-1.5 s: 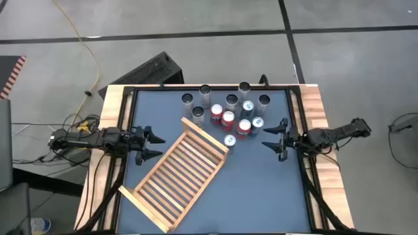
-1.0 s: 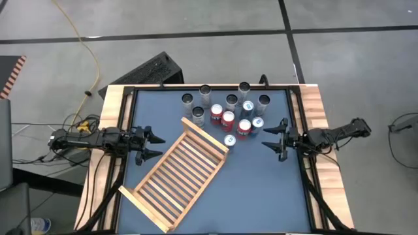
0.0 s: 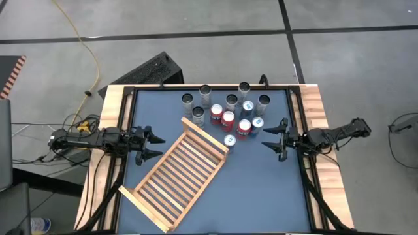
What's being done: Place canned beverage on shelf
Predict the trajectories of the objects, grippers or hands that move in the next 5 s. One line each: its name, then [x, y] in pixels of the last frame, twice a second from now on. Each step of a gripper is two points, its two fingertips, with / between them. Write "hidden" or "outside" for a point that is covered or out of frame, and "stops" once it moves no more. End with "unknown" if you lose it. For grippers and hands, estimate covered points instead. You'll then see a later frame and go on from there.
robot's left gripper: [165, 143]/[162, 153] [165, 143]/[162, 153] [165, 143]/[163, 151] [163, 130]/[164, 136] [161, 123]/[160, 126] [154, 115]/[149, 117] [143, 104]/[138, 108] [147, 104]/[144, 107] stops
robot's right gripper: [262, 142]/[263, 130] [262, 142]/[263, 130] [262, 142]/[263, 130] [262, 140]/[264, 128] [268, 136]/[265, 129] [270, 133]/[266, 128] [286, 107]/[284, 102] [272, 88]/[280, 80] [231, 72]/[240, 62] [197, 81]/[205, 71] [191, 101]/[196, 90]

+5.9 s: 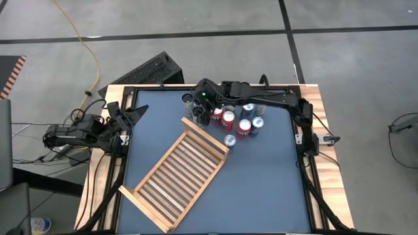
slim silver can with black top: [199, 117] [199, 117] [199, 117] [198, 116] [195, 112] [191, 106] [184, 118] [180, 127] [177, 134] [183, 134] [184, 137]
robot's left gripper: [148, 105]/[147, 109] [148, 105]/[147, 109] [148, 105]/[147, 109] [148, 105]/[147, 109] [148, 105]/[147, 109] [148, 105]/[147, 109] [149, 106]/[148, 109] [150, 108]/[147, 112] [154, 118]/[150, 127] [158, 124]/[156, 135] [158, 122]/[156, 133]
robot's right gripper: [194, 114]/[199, 100] [194, 117]/[199, 103] [195, 121]/[199, 109] [197, 118]/[200, 110] [196, 111]/[199, 104] [190, 95]/[194, 87] [185, 120]/[186, 110] [177, 138]/[175, 127] [178, 138]/[176, 128] [182, 136]/[181, 126] [183, 140]/[181, 130]

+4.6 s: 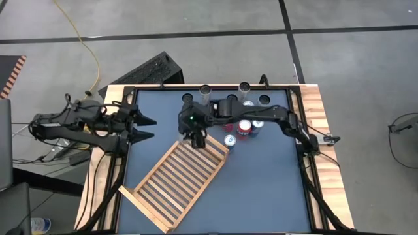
robot's right gripper: [184, 137]/[182, 127] [183, 140]/[181, 131] [185, 143]/[182, 134] [185, 142]/[181, 133] [184, 141]/[180, 133] [186, 144]/[182, 136] [187, 143]/[182, 134] [187, 143]/[181, 133] stops

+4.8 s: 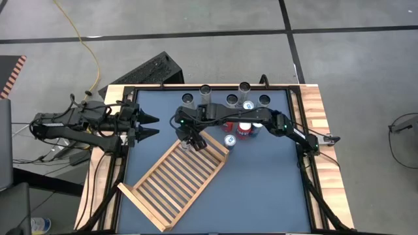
robot's left gripper: [160, 120]/[160, 130] [160, 120]/[160, 130] [160, 120]/[160, 130] [161, 120]/[161, 129] [171, 123]/[174, 131] [184, 121]/[189, 126] [188, 124]/[196, 131] [189, 129]/[198, 140] [179, 126]/[189, 137] [184, 128]/[192, 139] [181, 126]/[190, 137]
robot's right gripper: [186, 142]/[181, 131] [188, 144]/[181, 131] [188, 139]/[181, 125] [204, 103]/[204, 87] [232, 88]/[238, 75] [248, 71]/[257, 61] [250, 66]/[259, 57] [248, 66]/[257, 57] [247, 66]/[257, 57] [246, 67]/[255, 58] [240, 69]/[248, 61]

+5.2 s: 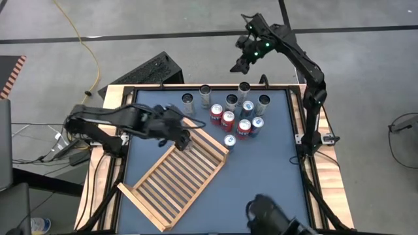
robot's left gripper: [179, 121]/[189, 132] [170, 115]/[180, 127] [159, 117]/[165, 130] [148, 113]/[153, 126] [150, 117]/[154, 131] [150, 117]/[155, 131] [150, 117]/[155, 130] stops
robot's right gripper: [230, 71]/[236, 63] [210, 114]/[205, 99] [187, 136]/[182, 120] [184, 139]/[181, 123] [182, 148]/[179, 134] [184, 145]/[181, 131] [184, 147]/[182, 133] [185, 144]/[183, 132] [184, 137]/[183, 129] stops

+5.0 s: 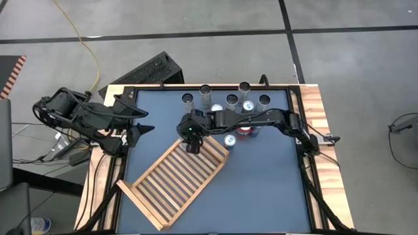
robot's right gripper: [183, 138]/[185, 129] [183, 137]/[184, 128] [184, 137]/[185, 128] [184, 136]/[184, 127] [184, 141]/[184, 132] [184, 141]/[184, 132] [185, 142]/[184, 131] [184, 141]/[183, 129] [184, 142]/[182, 130] [181, 135]/[179, 122] [208, 95]/[212, 83]

